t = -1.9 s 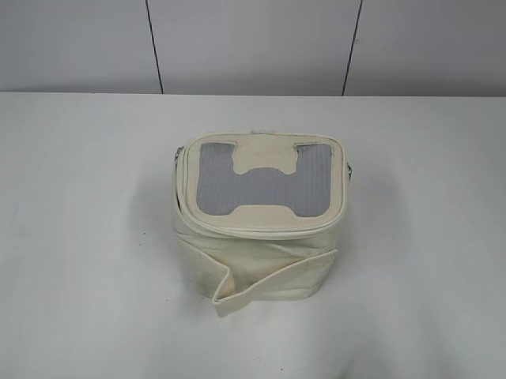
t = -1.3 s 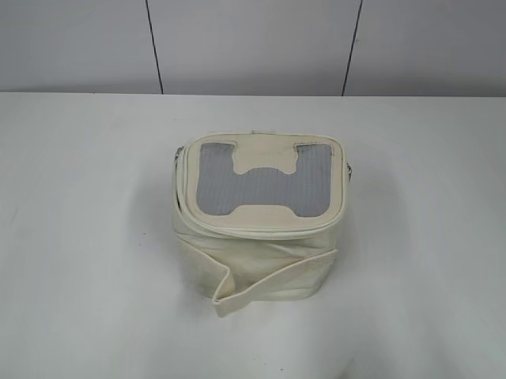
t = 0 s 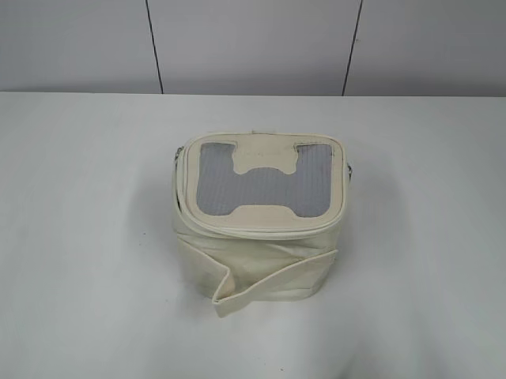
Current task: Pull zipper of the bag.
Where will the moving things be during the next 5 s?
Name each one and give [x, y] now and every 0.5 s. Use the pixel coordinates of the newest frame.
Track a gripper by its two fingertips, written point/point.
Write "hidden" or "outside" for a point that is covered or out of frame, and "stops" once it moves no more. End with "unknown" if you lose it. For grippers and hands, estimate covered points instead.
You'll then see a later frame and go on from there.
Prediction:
robot's left gripper: outside outside outside [22, 131]/[41, 123] [65, 140]/[80, 137] [80, 150]/[95, 147] [112, 164]/[127, 163] [129, 155]/[142, 154] stops
robot's right gripper: outside outside outside [448, 50]/[481, 26] [302, 58]/[322, 38] [232, 111]/[250, 90] [228, 131]/[245, 113] [230, 152]/[245, 134] [232, 149]/[243, 133] [236, 139]/[250, 120] [224, 142]/[239, 126]

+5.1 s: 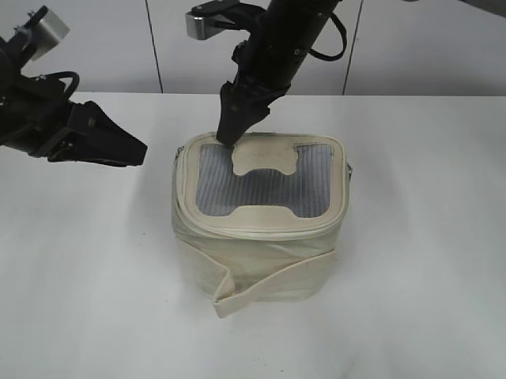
robot's left gripper: [129, 156]/[142, 156] [129, 156]/[142, 156] [124, 156]/[138, 156] [117, 150]/[134, 164] [139, 159]/[155, 173] [157, 155]/[173, 174] [166, 166]/[173, 175] [168, 183]/[168, 183] [153, 193]/[155, 196] [136, 141]/[153, 166] [161, 144]/[167, 172]
robot's right gripper: [224, 142]/[239, 126] [222, 145]/[233, 135] [225, 140]/[227, 139] stops

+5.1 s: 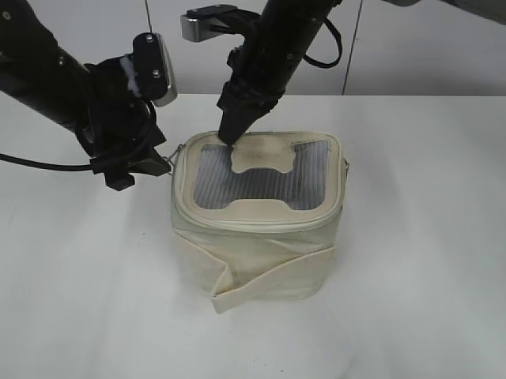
cream fabric bag: [258, 217] [258, 217] [257, 217] [256, 217] [255, 217] [257, 216] [263, 216] stops
metal ring zipper pull: [172, 160] [171, 161] [166, 170] [160, 179] [152, 189] [159, 210] hidden hidden hidden hidden hidden
metal ring zipper pull: [346, 167] [346, 167] [346, 167] [346, 167] [344, 167] [345, 166] [346, 161] [346, 155] stops
robot's left gripper: [161, 145]/[165, 171] [171, 154]/[173, 172] [172, 174]/[172, 174] [158, 200]/[158, 200] [144, 217]/[144, 217] [151, 238]/[151, 238] [222, 257]/[222, 257] [293, 263]/[293, 264] [311, 268]/[312, 268] [321, 257]/[321, 257] [307, 271]/[326, 277]

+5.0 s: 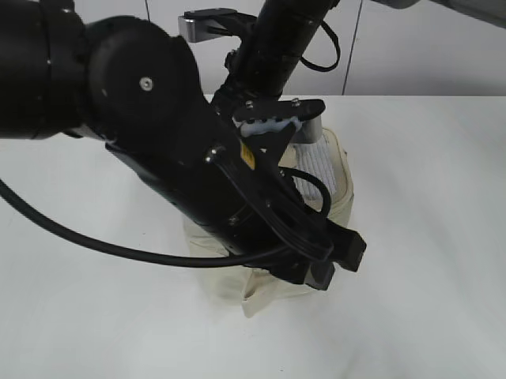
cream fabric bag: [267, 216] [265, 216] [265, 216] [265, 216] [265, 216] [265, 216] [265, 216] [265, 218] [264, 220] [267, 225] [269, 231]
metal ring zipper pull: hidden hidden [284, 250] [284, 250] [284, 250] [284, 250] [284, 250] [284, 252] [282, 256] [279, 269] [275, 281]
robot's left gripper: [302, 272]/[327, 280] [234, 221]/[268, 244] [160, 151]/[190, 166] [182, 106]/[204, 120] [243, 102]/[258, 115] [276, 111]/[289, 122] [283, 126]/[297, 136] [277, 140]/[290, 150] [275, 148]/[277, 150] [275, 151]/[276, 153] [294, 159]/[295, 161]
robot's right gripper: [224, 141]/[228, 139] [216, 131]/[243, 119] [285, 80]/[315, 71] [342, 95]/[369, 90] [402, 131]/[433, 125] [435, 171]/[471, 167] [432, 174]/[469, 171] [430, 169]/[466, 166] [427, 167]/[463, 164] [408, 181]/[439, 177] [392, 217]/[420, 212]

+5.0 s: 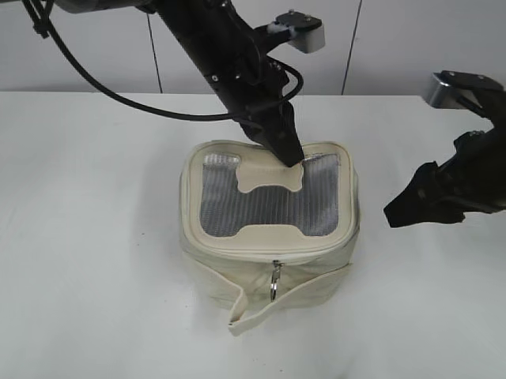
robot's left gripper: [294, 159]/[295, 161] [299, 161]/[300, 163] [299, 161]/[301, 163] [300, 161]/[301, 163] [304, 165]/[306, 167] [300, 166]/[301, 168] stops
robot's right gripper: [392, 217]/[420, 212] [376, 211]/[397, 198] [367, 210]/[387, 195] [359, 208]/[376, 193] [356, 202]/[362, 196] [373, 208]/[373, 207] [376, 212]/[378, 210] [370, 218]/[388, 207] [355, 211]/[374, 198] [348, 203]/[350, 202] [368, 212]/[368, 212]

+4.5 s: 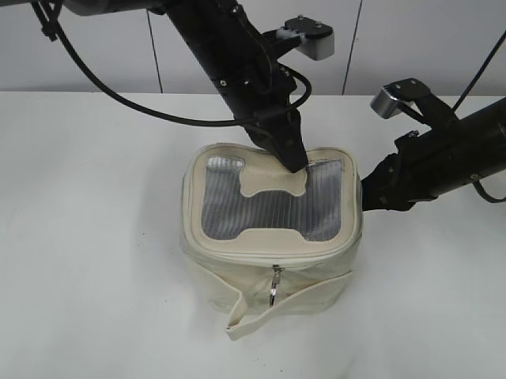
cream fabric bag: [271, 233] [272, 233] [272, 233] [271, 233] [270, 233] [267, 235] [266, 235] [262, 234] [260, 233] [265, 234] [267, 233]
metal ring zipper pull: [274, 287] [275, 287] [275, 287] [275, 287] [274, 287] [266, 289] [268, 286] [252, 288] hidden hidden [273, 279]
metal ring zipper pull: hidden hidden [370, 220] [368, 233] [361, 260] [324, 290] [287, 290] [253, 290] hidden hidden [283, 279]
robot's right gripper: [348, 203]/[350, 201] [367, 212]/[367, 212] [375, 229]/[375, 228] [376, 248]/[377, 248] [373, 275]/[373, 275] [338, 321]/[338, 321] [295, 317]/[296, 316] [250, 317]/[250, 316] [238, 317]/[239, 315] [260, 317]/[281, 283] [323, 277]/[351, 246]

